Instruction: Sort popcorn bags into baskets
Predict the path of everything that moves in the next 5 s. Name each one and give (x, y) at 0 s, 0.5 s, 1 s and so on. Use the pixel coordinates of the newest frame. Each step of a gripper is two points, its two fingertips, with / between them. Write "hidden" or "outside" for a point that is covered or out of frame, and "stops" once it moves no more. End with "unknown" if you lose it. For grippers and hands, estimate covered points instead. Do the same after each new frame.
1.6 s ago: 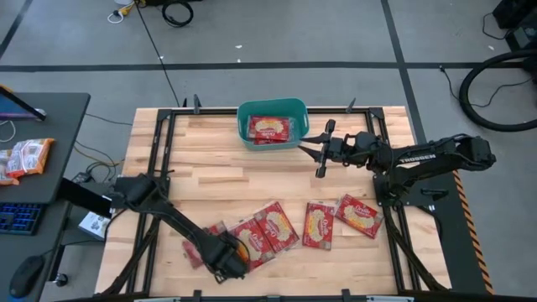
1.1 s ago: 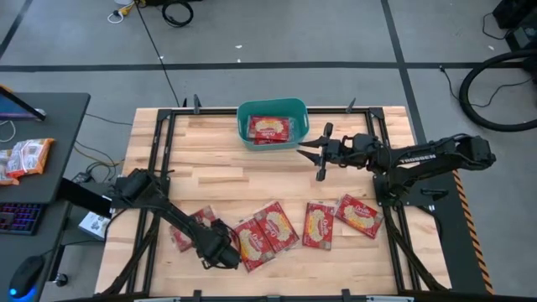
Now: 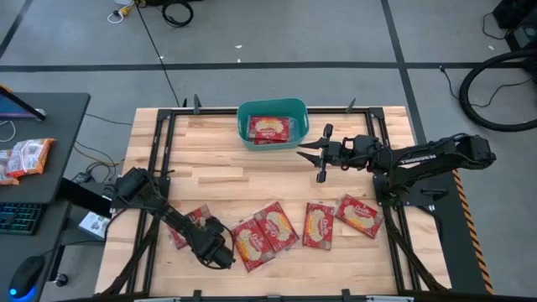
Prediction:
red popcorn bag: (190, 227) (208, 208) (226, 188) (243, 169) (252, 154) (262, 139) (267, 129) stops
robot's left gripper: (195, 235)/(198, 240) (198, 231)/(198, 231) (218, 209)/(218, 209) (242, 173)/(242, 173) (268, 144)/(268, 144) (263, 123)/(263, 124) (264, 127)/(266, 134) (282, 172)/(281, 182) (262, 208)/(261, 218) (254, 238)/(253, 248) (247, 233)/(245, 243)
robot's right gripper: (297, 152)/(298, 146) (297, 152)/(298, 146) (297, 153)/(298, 147) (296, 166)/(296, 160) (299, 176)/(300, 170) (302, 184)/(303, 178) (302, 182)/(303, 176) (301, 178)/(302, 172) (298, 167)/(299, 161) (297, 155)/(298, 150) (297, 155)/(297, 149)

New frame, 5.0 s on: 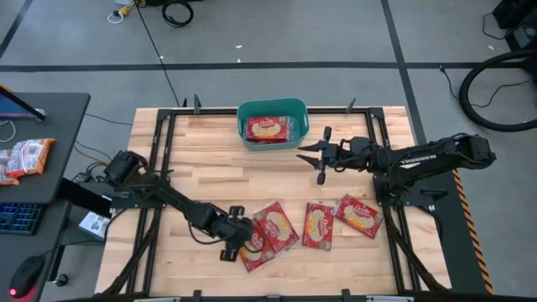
red popcorn bag: (253, 244) (242, 224) (232, 208) (231, 207) (231, 206) (230, 205) (233, 203) (237, 200) (241, 201) (248, 201) (253, 185)
robot's left gripper: (247, 233)/(245, 243) (230, 216)/(233, 224) (228, 208)/(230, 217) (228, 213)/(226, 227) (228, 213)/(226, 223) (227, 220)/(227, 220) (230, 213)/(230, 213) (234, 204)/(234, 204) (239, 204)/(239, 204) (239, 208)/(239, 210) (232, 199)/(234, 208)
robot's right gripper: (297, 155)/(297, 149) (296, 157)/(297, 151) (297, 163)/(297, 157) (297, 165)/(297, 159) (297, 165)/(297, 159) (297, 165)/(297, 159) (290, 182)/(290, 176) (274, 202)/(273, 195) (254, 210)/(252, 199) (254, 206)/(253, 205) (262, 191)/(261, 190)

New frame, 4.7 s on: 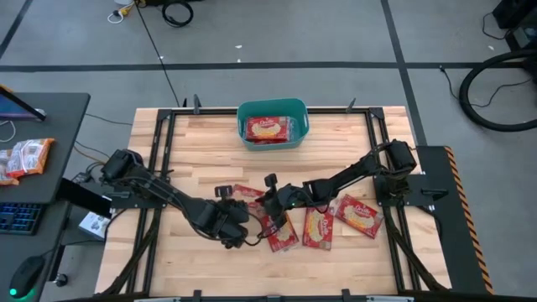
red popcorn bag: (250, 201) (255, 174) (260, 147) (265, 123) (270, 115) (274, 107) stops
robot's left gripper: (237, 207)/(238, 214) (233, 197)/(234, 205) (233, 200)/(234, 208) (234, 196)/(234, 204) (234, 195)/(235, 203) (235, 197)/(236, 205) (240, 202)/(240, 210) (250, 209)/(249, 217) (265, 217)/(261, 224) (266, 222)/(262, 228) (270, 224)/(265, 229)
robot's right gripper: (256, 203)/(256, 201) (264, 181)/(264, 180) (267, 143)/(267, 142) (277, 132)/(276, 131) (292, 118)/(291, 113) (292, 113)/(291, 108) (275, 149)/(274, 143) (279, 177)/(278, 170) (292, 179)/(292, 172) (303, 182)/(304, 176) (303, 187)/(304, 180)

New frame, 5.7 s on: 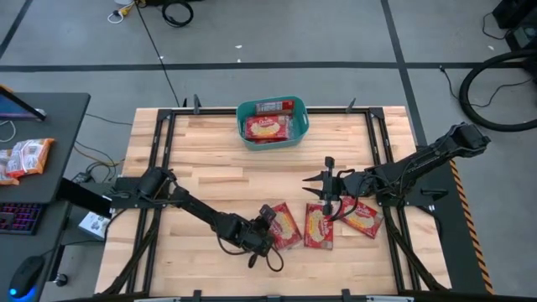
red popcorn bag: (282, 226) (279, 200) (275, 163) (269, 127) (265, 123) stops
red popcorn bag: (319, 226) (319, 226) (319, 226) (319, 226) (319, 226) (319, 226) (319, 226) (319, 226) (300, 230) (273, 235) (270, 236)
red popcorn bag: (358, 216) (358, 216) (358, 216) (358, 216) (358, 216) (358, 216) (358, 216) (358, 216) (338, 217) (308, 220) (305, 220)
robot's left gripper: (268, 225)/(268, 226) (262, 207)/(262, 208) (265, 167)/(265, 167) (257, 128)/(257, 128) (264, 131)/(267, 139) (270, 179)/(269, 188) (262, 191)/(260, 199) (252, 191)/(251, 198) (246, 184)/(246, 191) (252, 203)/(251, 210) (258, 215)/(255, 229)
robot's right gripper: (303, 188)/(303, 181) (303, 187)/(303, 180) (302, 185)/(303, 178) (302, 184)/(303, 177) (303, 184)/(303, 178) (308, 201)/(308, 195) (311, 216)/(309, 210) (337, 225)/(336, 219) (323, 227)/(322, 221) (295, 213)/(294, 207) (289, 200)/(288, 194)

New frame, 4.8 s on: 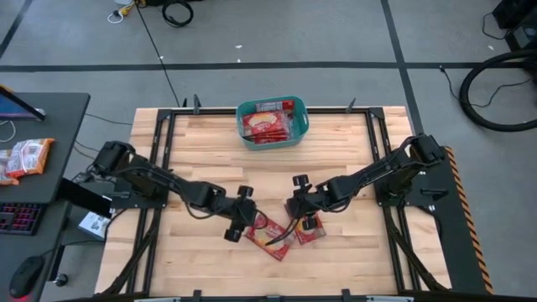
red popcorn bag: (270, 236) (271, 236) (271, 237) (271, 237) (271, 237) (271, 236) (271, 220) (270, 182) (269, 143) (270, 119) (268, 118)
robot's left gripper: (257, 213)/(254, 224) (255, 219)/(253, 234) (254, 225)/(253, 239) (254, 227)/(252, 240) (255, 232)/(251, 243) (255, 231)/(250, 241) (252, 232)/(252, 232) (254, 204)/(254, 205) (255, 151)/(255, 151) (258, 124)/(259, 125) (260, 120)/(261, 127)
robot's right gripper: (293, 207)/(292, 201) (280, 188)/(280, 182) (279, 180)/(278, 174) (288, 170)/(288, 164) (289, 171)/(290, 164) (289, 176)/(289, 169) (291, 178)/(290, 171) (297, 184)/(297, 178) (302, 189)/(303, 183) (303, 195)/(304, 189) (304, 195)/(305, 189)

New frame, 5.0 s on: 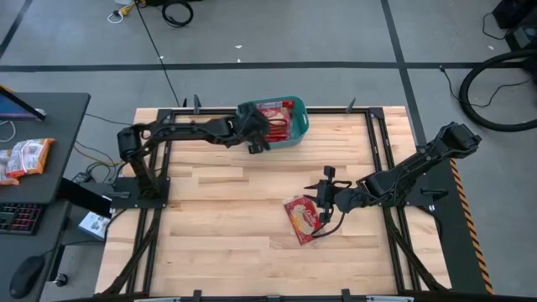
red popcorn bag: (305, 220) (305, 220) (305, 220) (299, 219) (291, 218) (283, 217) (283, 216) (284, 215) (278, 211) (268, 195) (271, 161)
robot's left gripper: (260, 120)/(261, 127) (282, 163)/(280, 173) (275, 194)/(272, 204) (266, 213)/(263, 223) (265, 225)/(261, 234) (270, 230)/(264, 240) (272, 228)/(266, 237) (268, 232)/(267, 233) (263, 218)/(263, 218) (265, 191)/(265, 191) (271, 149)/(271, 149)
robot's right gripper: (304, 195)/(305, 189) (309, 197)/(310, 191) (325, 219)/(325, 213) (293, 225)/(292, 219) (303, 205)/(302, 199) (308, 195)/(308, 189) (305, 196)/(305, 190) (302, 195)/(302, 189) (303, 176)/(304, 170) (308, 171)/(310, 165) (310, 173)/(312, 167)

